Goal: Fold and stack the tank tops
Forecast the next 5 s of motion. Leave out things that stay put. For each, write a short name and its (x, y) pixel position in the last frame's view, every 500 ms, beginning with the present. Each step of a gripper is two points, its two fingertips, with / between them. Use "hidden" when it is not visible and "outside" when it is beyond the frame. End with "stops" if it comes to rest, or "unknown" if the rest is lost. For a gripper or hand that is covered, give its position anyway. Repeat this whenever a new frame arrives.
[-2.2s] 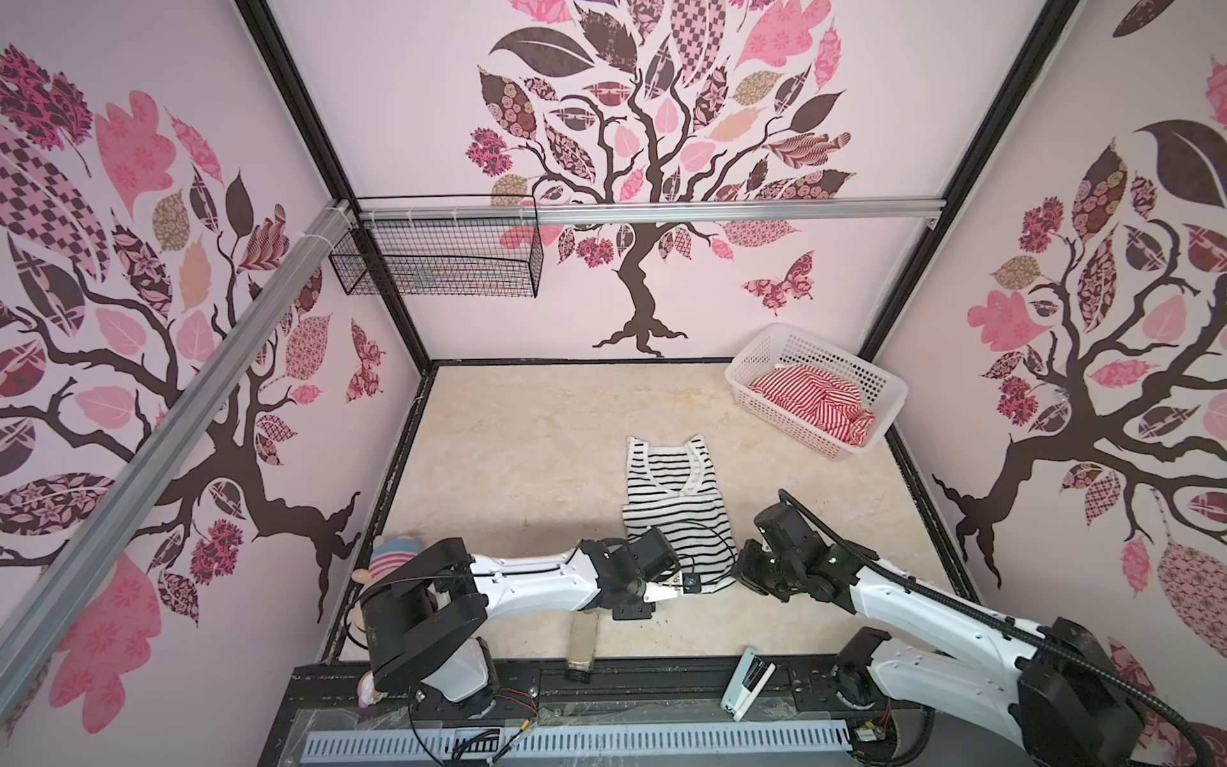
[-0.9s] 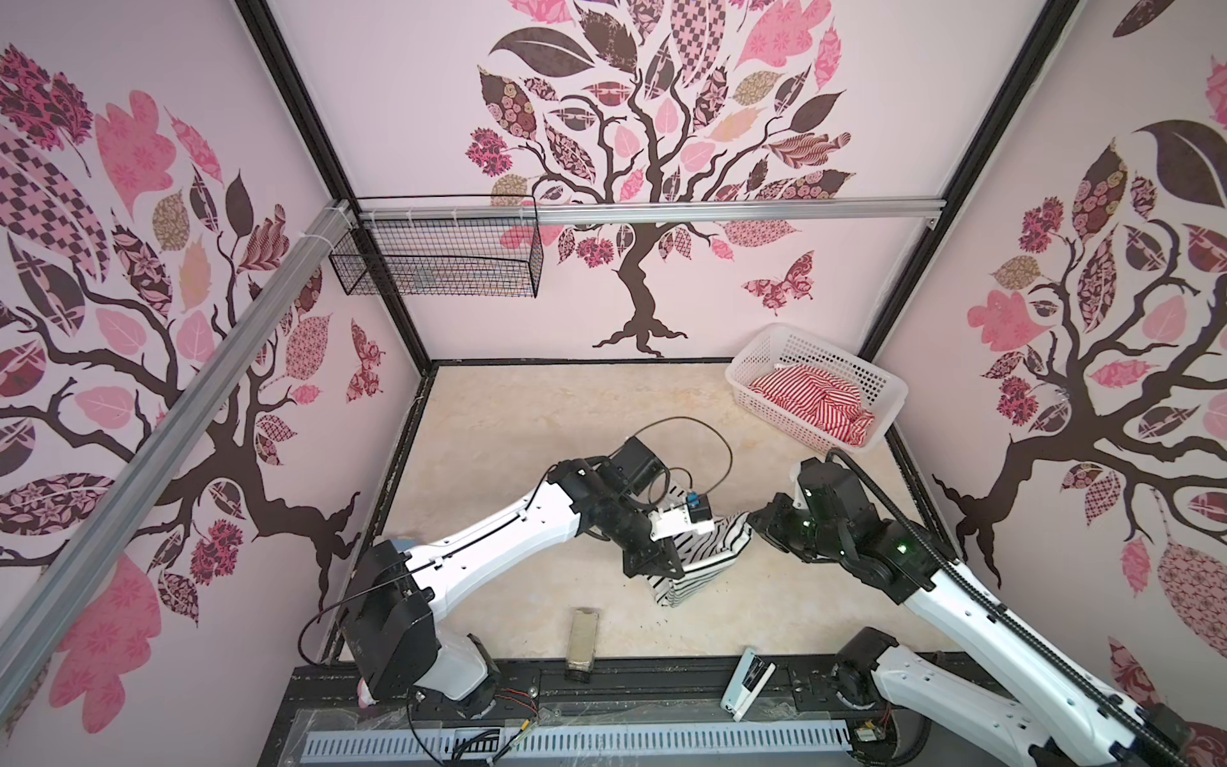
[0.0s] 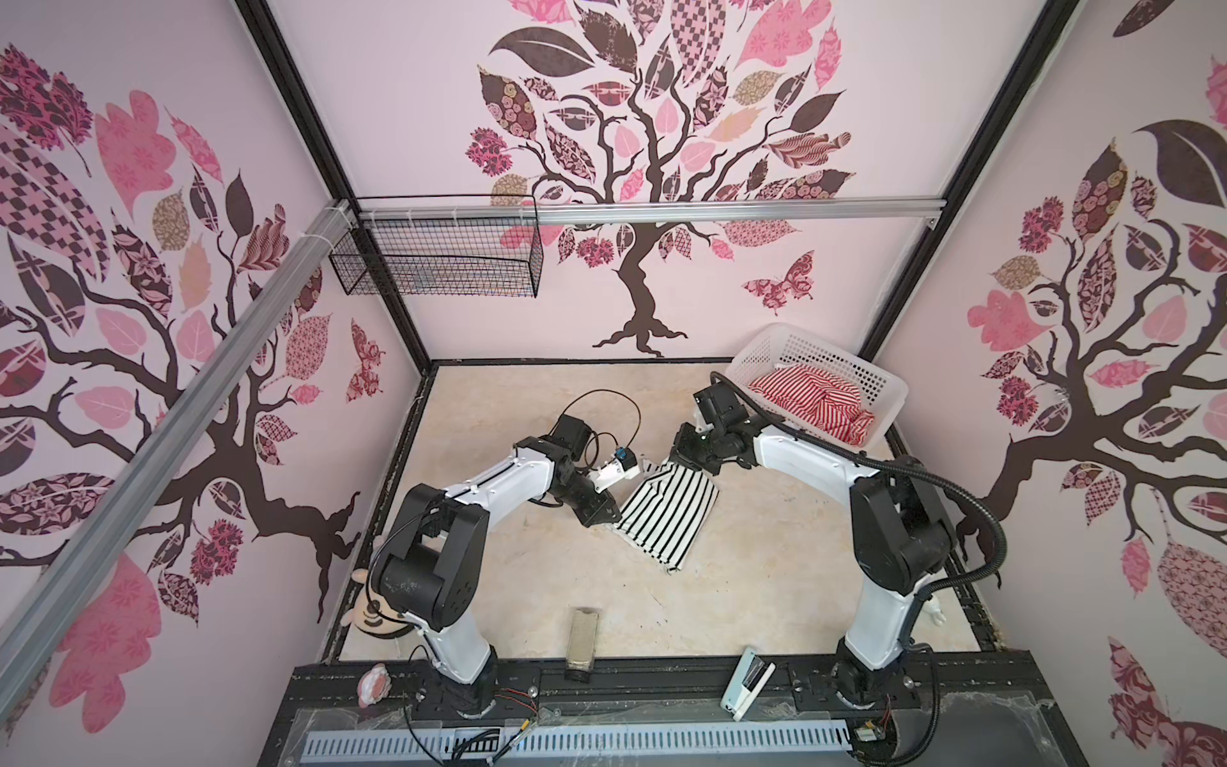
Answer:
robot's left gripper: (616, 516)/(619, 520) (598, 516)/(602, 521) (587, 486)/(595, 493) (606, 511)/(612, 517) (604, 510)/(610, 516) (600, 506)/(608, 513) (596, 494)/(603, 500) (598, 481)/(606, 488) (641, 514)/(647, 522) (633, 535)/(639, 542) (601, 514)/(608, 521)
robot's right gripper: (671, 457)/(671, 457) (649, 443)/(666, 452) (655, 458)/(655, 458) (653, 465)/(653, 465) (653, 450)/(653, 450) (658, 457)/(672, 462) (675, 503)/(685, 507) (675, 484)/(682, 487) (665, 486)/(665, 486) (670, 485)/(674, 487) (688, 473)/(701, 480)

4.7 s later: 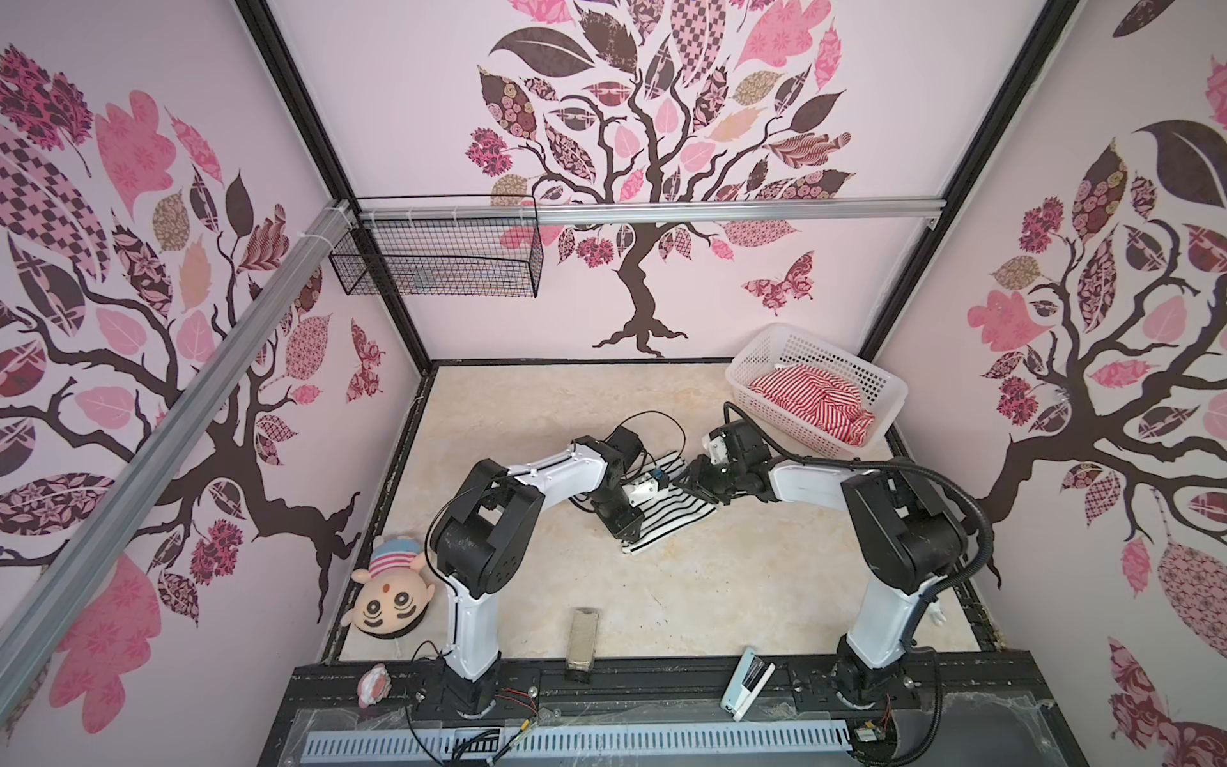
black and white striped tank top: (663, 506) (646, 500) (629, 493) (596, 487) (537, 481) (477, 476) (473, 474) (469, 474) stops
red and white striped tank top: (813, 405) (813, 405) (813, 405) (813, 405) (813, 405) (813, 405) (813, 405) (813, 405) (813, 404) (816, 401) (838, 330)
robot's left gripper: (628, 532)/(634, 539) (580, 495)/(588, 502) (654, 482)/(661, 488) (631, 495)/(638, 500) (515, 478)/(523, 481) (498, 480)/(506, 483) (529, 491)/(536, 494) (513, 496)/(521, 499) (511, 492)/(519, 495) (523, 486)/(531, 489) (534, 483)/(543, 485)
robot's right gripper: (673, 482)/(682, 488) (704, 489)/(718, 496) (724, 499)/(743, 508) (727, 499)/(746, 507) (724, 499)/(743, 508) (726, 484)/(748, 493) (806, 397)/(834, 416) (838, 394)/(874, 413) (831, 408)/(864, 425) (836, 411)/(837, 411) (844, 279)/(846, 280)

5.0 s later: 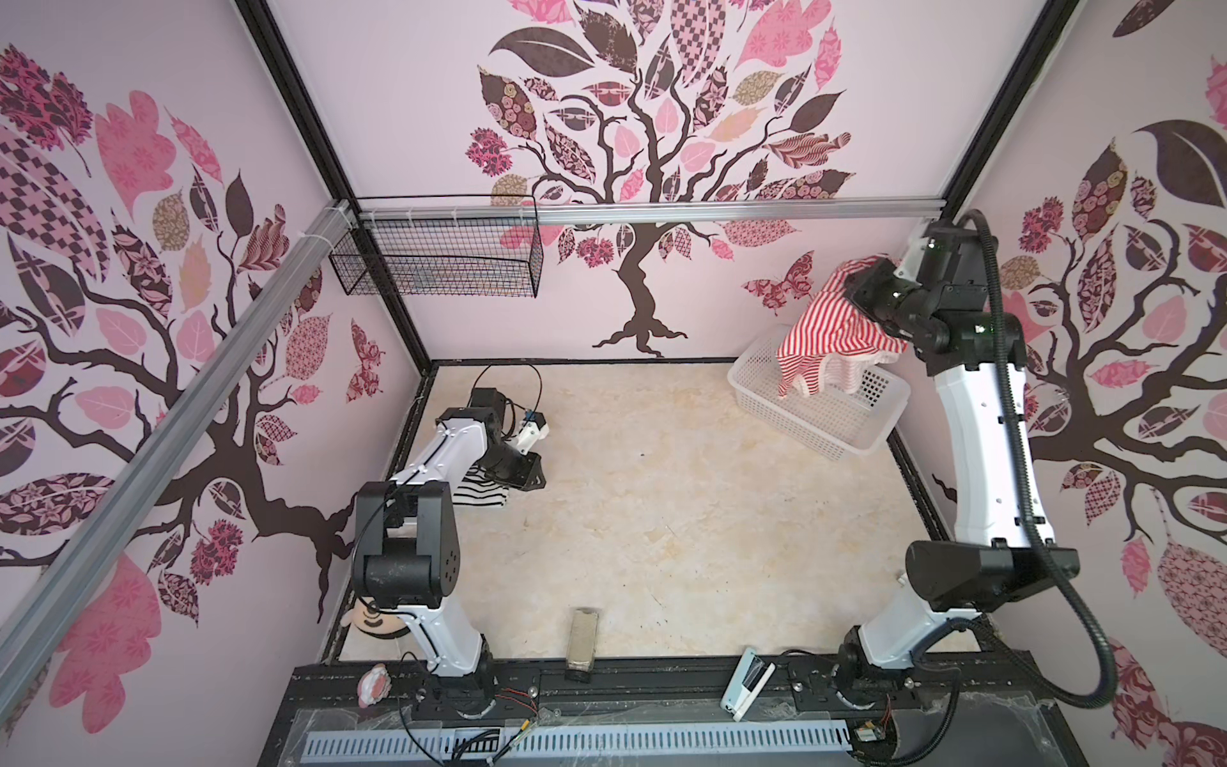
red and white striped tank top: (838, 330) (683, 391) (683, 499) (698, 506) (660, 479) (657, 477) stops
robot's left gripper: (534, 483)/(543, 485) (537, 472)/(546, 473) (572, 489)/(581, 493) (604, 517)/(612, 523) (559, 441)/(567, 446) (612, 497)/(620, 504) (619, 551)/(625, 562) (616, 566)/(623, 587) (613, 569)/(616, 580) (606, 561)/(608, 569) (599, 555)/(601, 561)
robot's right gripper: (844, 279)/(846, 280) (711, 338)/(713, 339) (729, 500)/(745, 507) (748, 514)/(766, 522) (752, 531)/(773, 541) (744, 533)/(763, 542) (746, 515)/(763, 525) (747, 516)/(765, 527) (735, 515)/(750, 525) (728, 533)/(741, 542) (737, 542)/(738, 542)

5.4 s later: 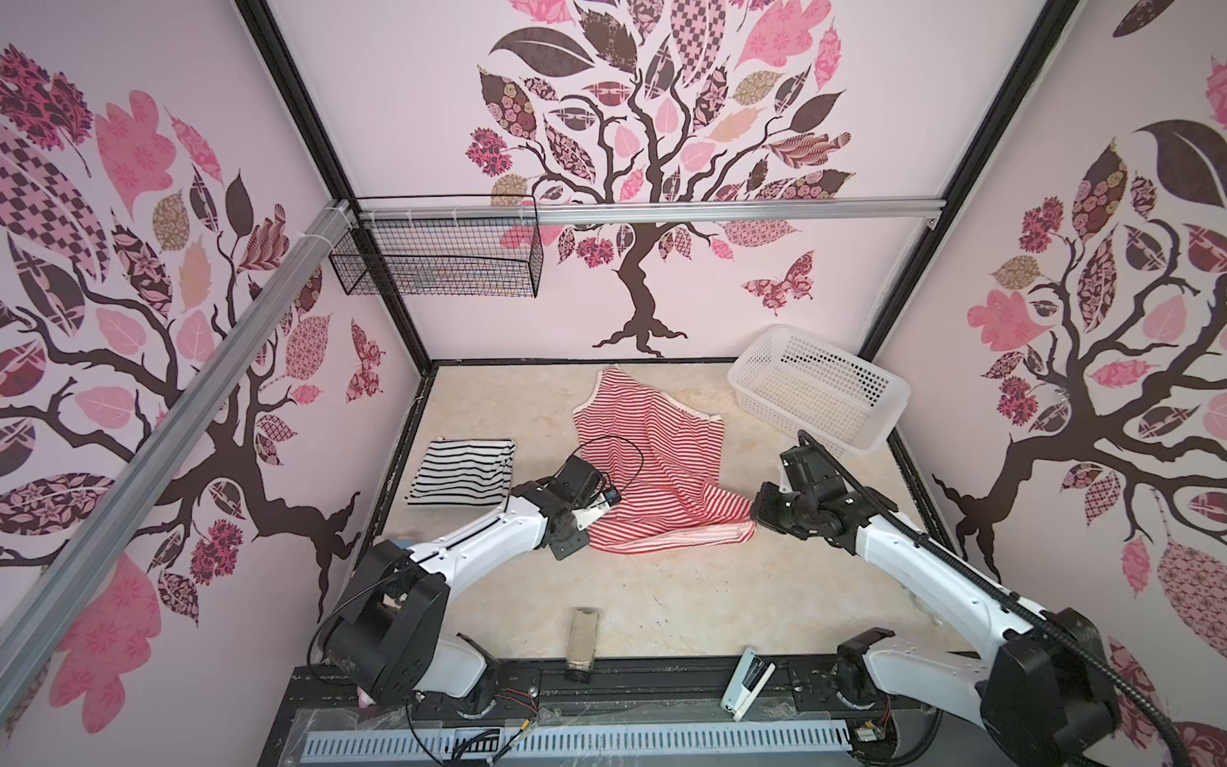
red and white striped tank top: (654, 470) (656, 485) (656, 485) (656, 486) (656, 481) (650, 449) (648, 444) (636, 469) (617, 360) (611, 341) (614, 404)
robot's left gripper: (565, 528)/(568, 533) (549, 529)/(560, 549) (561, 555)/(572, 572) (572, 556)/(576, 562) (577, 524)/(578, 526) (557, 460)/(559, 462) (497, 381)/(500, 383) (500, 338)/(502, 339) (503, 282)/(505, 283) (516, 380)/(518, 381) (532, 509)/(533, 510)
robot's right gripper: (752, 511)/(753, 511) (761, 545)/(762, 545) (759, 547)/(759, 547) (759, 550)/(760, 551) (749, 510)/(749, 510) (752, 440)/(753, 440) (807, 358)/(807, 359) (773, 314)/(774, 315) (726, 264)/(726, 264) (718, 361)/(718, 362) (723, 491)/(723, 491)

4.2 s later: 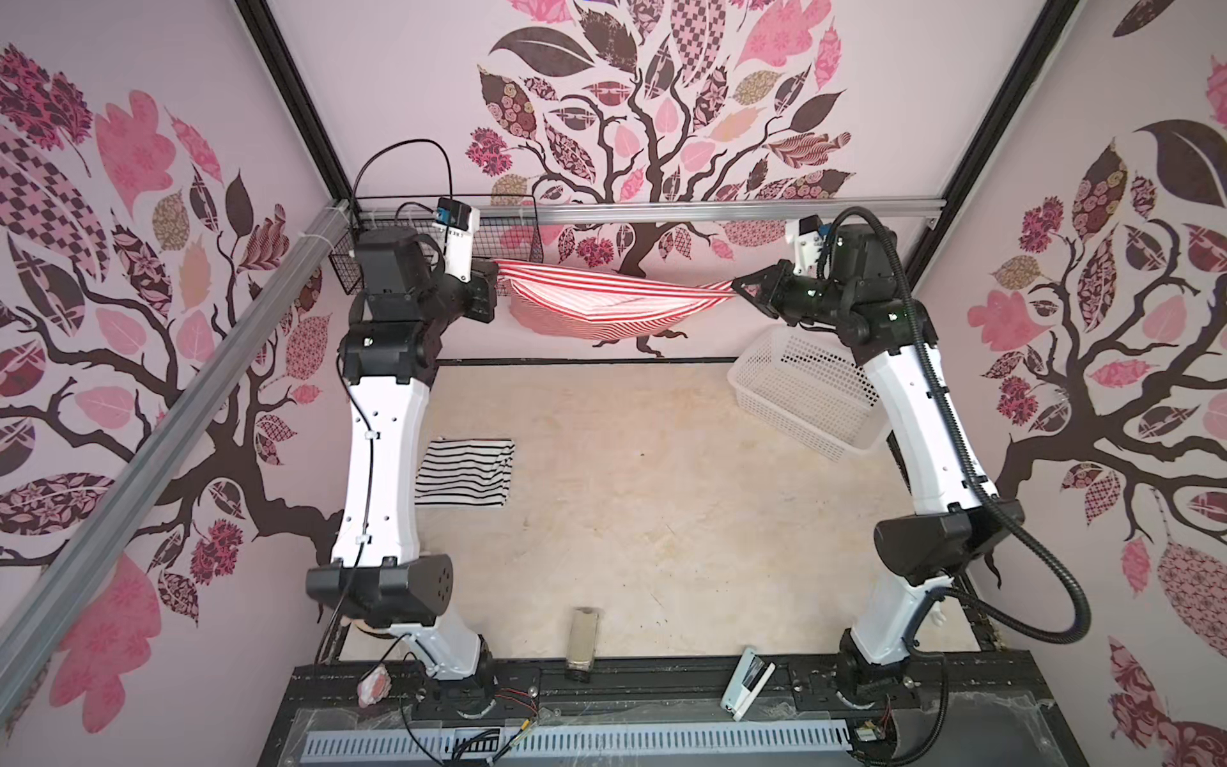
red and white striped tank top: (610, 303) (613, 366) (616, 430) (617, 471) (617, 474) (619, 474) (640, 476) (660, 479) (662, 482) (667, 487) (691, 500)
robot's left gripper: (489, 266)/(492, 267) (530, 476)/(532, 476) (533, 534)/(535, 535) (531, 558)/(535, 563) (522, 537)/(536, 548) (560, 536)/(570, 546) (591, 557)/(598, 570) (548, 481)/(560, 490) (552, 448)/(565, 455) (583, 457)/(594, 466) (592, 493)/(601, 504)
robot's right gripper: (733, 283)/(734, 283) (716, 445)/(716, 445) (726, 499)/(727, 500) (734, 500)/(746, 507) (709, 496)/(717, 498) (713, 520)/(721, 523) (757, 507)/(770, 512) (696, 513)/(711, 516) (682, 541)/(697, 544) (724, 536)/(741, 541) (718, 518)/(736, 523)

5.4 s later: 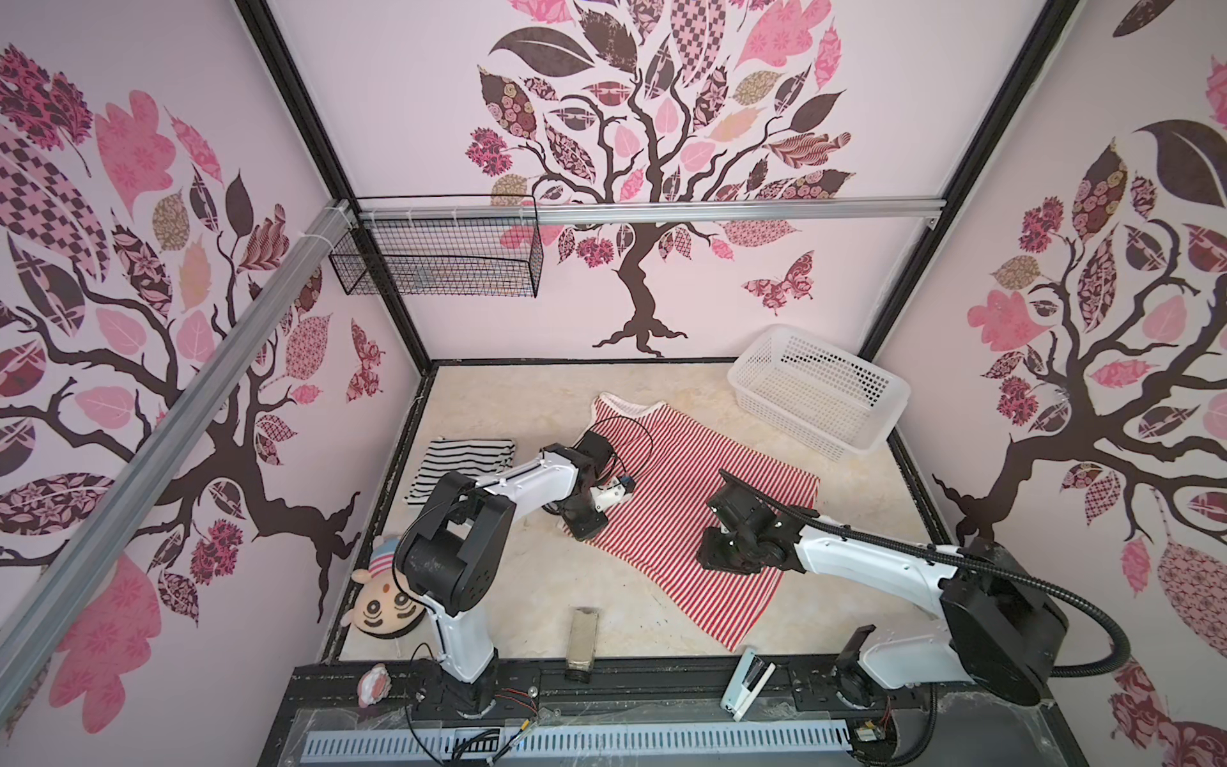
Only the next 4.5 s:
red and white striped tank top: (692, 514) (663, 520) (665, 519) (677, 514) stops
robot's left gripper: (585, 527)/(592, 538) (569, 462)/(580, 472) (573, 450)/(584, 459) (570, 455)/(581, 463) (565, 469)/(575, 479) (579, 438)/(590, 447) (566, 440)/(577, 449) (562, 433)/(573, 442) (636, 411)/(648, 422) (627, 424)/(638, 434)
robot's right gripper: (697, 557)/(716, 560) (706, 567)/(725, 573) (708, 572)/(729, 577) (736, 553)/(758, 562) (753, 533)/(775, 543) (741, 562)/(764, 571) (738, 568)/(761, 578) (737, 566)/(760, 576) (722, 567)/(745, 575) (702, 574)/(726, 580)

